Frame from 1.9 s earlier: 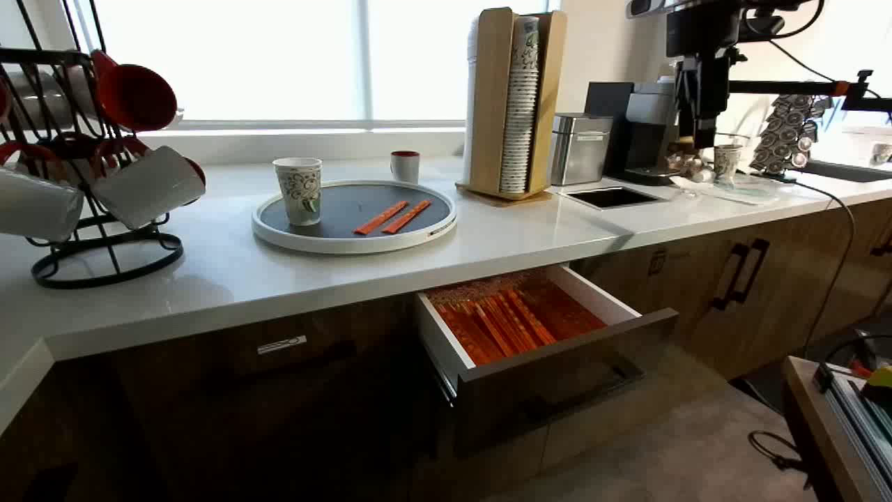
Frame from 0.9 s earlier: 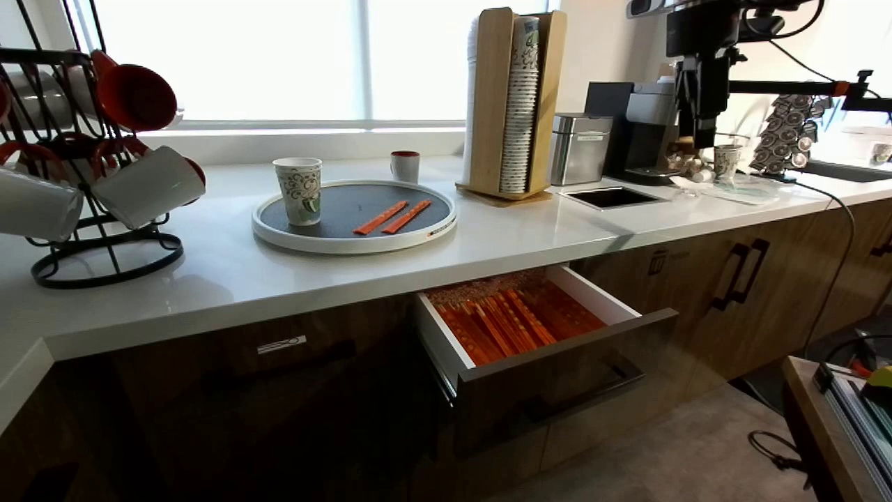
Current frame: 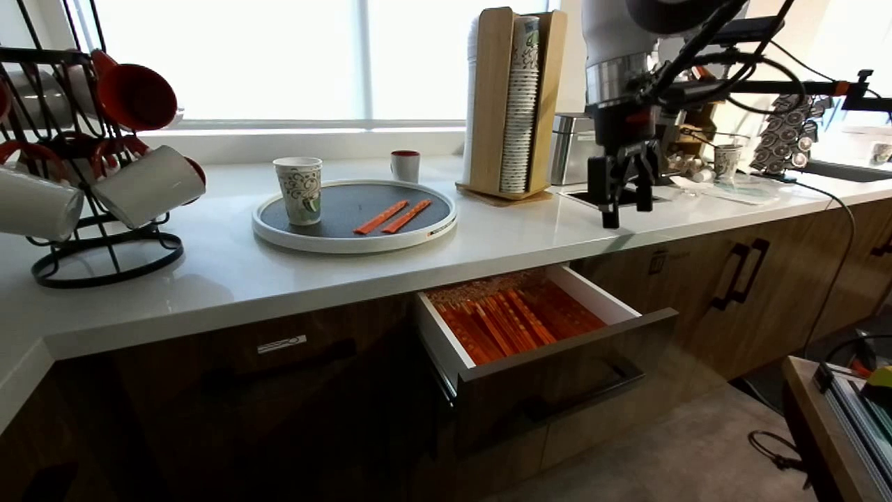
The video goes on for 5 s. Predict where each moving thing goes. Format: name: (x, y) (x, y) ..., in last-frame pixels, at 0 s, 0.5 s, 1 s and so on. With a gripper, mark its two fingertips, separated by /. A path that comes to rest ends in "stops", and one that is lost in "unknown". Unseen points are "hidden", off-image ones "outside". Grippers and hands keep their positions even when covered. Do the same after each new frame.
gripper: (644, 210)/(615, 226) (639, 244)/(604, 258) (592, 273)/(554, 279) (574, 301)/(538, 308) (568, 302)/(533, 309) (558, 320)/(524, 328) (557, 336)/(525, 345) (548, 340)/(528, 346) (540, 341)/(532, 343) (536, 339)/(536, 339) (531, 341)/(531, 341)

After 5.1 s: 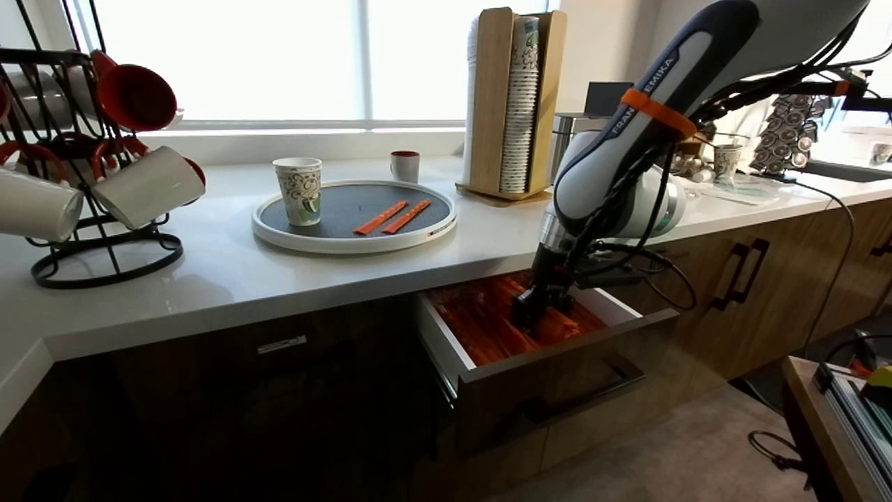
bundle of orange-wrapped chopsticks: (537, 310) (544, 304) (552, 298) (575, 284) (583, 261) (589, 255) (582, 259) (575, 260) (569, 257) (546, 226) (511, 171)
wood-fronted drawer: (541, 351) (547, 358) (553, 364) stops
orange chopstick packet: (538, 321) (545, 319) (551, 317) (566, 308) (574, 290) (579, 290) (574, 311) (571, 329) (571, 343) stops
orange chopstick packet: (534, 315) (542, 311) (549, 307) (571, 296) (579, 275) (585, 271) (578, 272) (571, 272) (563, 269) (539, 237) (515, 259)
gripper: (531, 342)/(531, 342) (542, 353)/(542, 353) (551, 335)/(551, 335) (579, 314)/(579, 314) (588, 287)/(588, 287) (596, 285)/(596, 285) (593, 292)/(593, 292) (581, 302)/(581, 302) (572, 299)/(572, 299) (548, 270)/(548, 270) (497, 204)/(497, 204)

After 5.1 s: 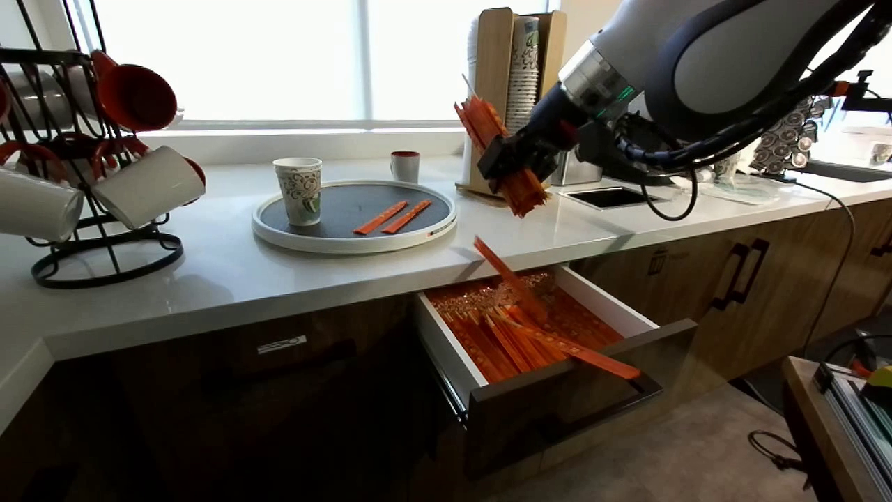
bundle of orange-wrapped chopsticks: (500, 155) (461, 148) (440, 144) (418, 122) (410, 117) (416, 127) (422, 149) (420, 160) (413, 151) (407, 138) (408, 151)
gripper: (487, 194)/(487, 194) (444, 186)/(444, 186) (429, 183)/(429, 183) (407, 158)/(407, 158) (392, 150)/(392, 150) (399, 155)/(399, 155) (409, 176)/(409, 176) (409, 191)/(409, 191) (407, 188)/(407, 188) (394, 161)/(394, 161) (398, 177)/(398, 177)

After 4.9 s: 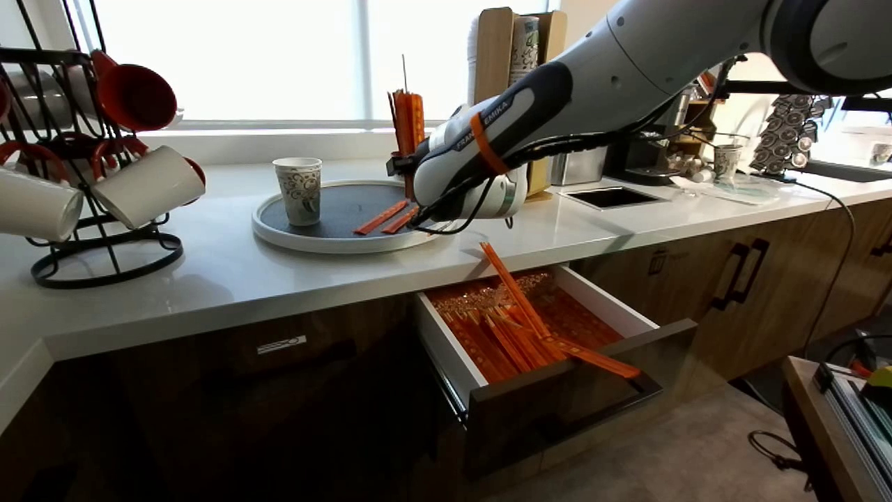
bundle of orange-wrapped chopsticks: (411, 149) (392, 165) (399, 170) (421, 169) (443, 160) (442, 132) (399, 142) (395, 158) (406, 170) (425, 171) (448, 162)
patterned paper cup: (300, 191) (300, 191) (300, 191) (306, 192) (322, 197) (329, 197) (329, 197) (329, 197) (329, 197) (345, 198) (371, 199)
orange chopstick packet: (382, 218) (382, 218) (382, 218) (386, 216) (396, 212) (397, 211) (397, 211) (397, 211) (397, 211) (400, 209) (403, 206)
gripper: (399, 173)/(399, 173) (378, 193)/(378, 193) (386, 197)/(386, 197) (410, 197)/(410, 197) (434, 183)/(434, 183) (429, 156)/(429, 156) (381, 170)/(381, 170) (379, 187)/(379, 187) (392, 198)/(392, 198) (414, 197)/(414, 197) (441, 189)/(441, 189)

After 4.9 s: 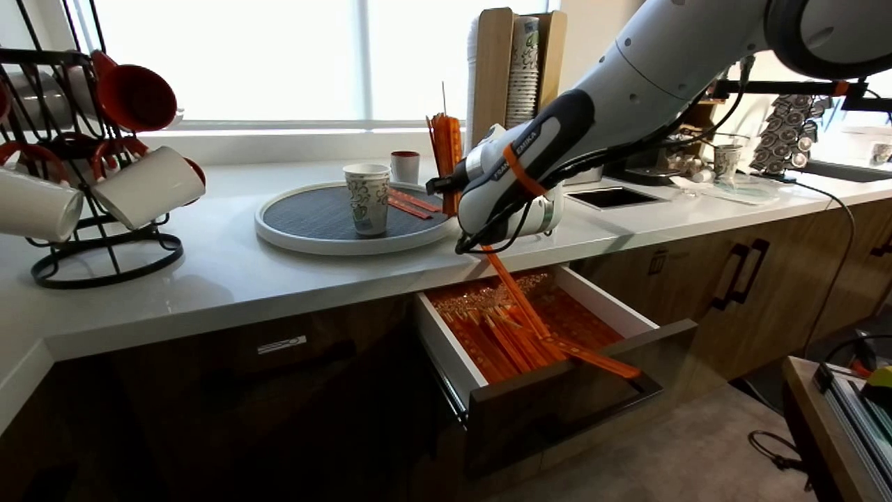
bundle of orange-wrapped chopsticks: (447, 165) (454, 145) (430, 90) (406, 69) (398, 80) (401, 98) (404, 114) (400, 125) (391, 145) (392, 162) (392, 163)
patterned paper cup: (368, 199) (388, 197) (392, 197) stops
gripper: (437, 191)/(437, 191) (444, 170)/(444, 170) (408, 116)/(408, 116) (379, 93)/(379, 93) (374, 112)/(374, 112) (382, 129)/(382, 129) (383, 141)/(383, 141) (385, 151)/(385, 151) (395, 153)/(376, 153) (402, 148)/(368, 149) (403, 119)/(368, 118)

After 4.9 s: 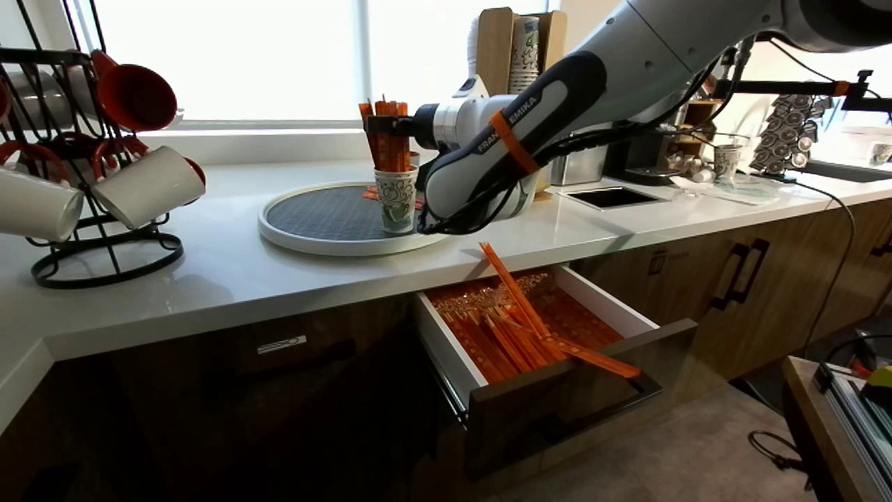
gripper: (400, 127)/(365, 126) (422, 112)/(385, 111) (435, 112)/(397, 112) (489, 148)/(455, 151) (534, 212)/(506, 218) (541, 220)/(509, 224) (539, 222)/(507, 225) (546, 236)/(511, 240) (542, 254)/(508, 260) (527, 271)/(496, 276) (509, 283)/(494, 286)

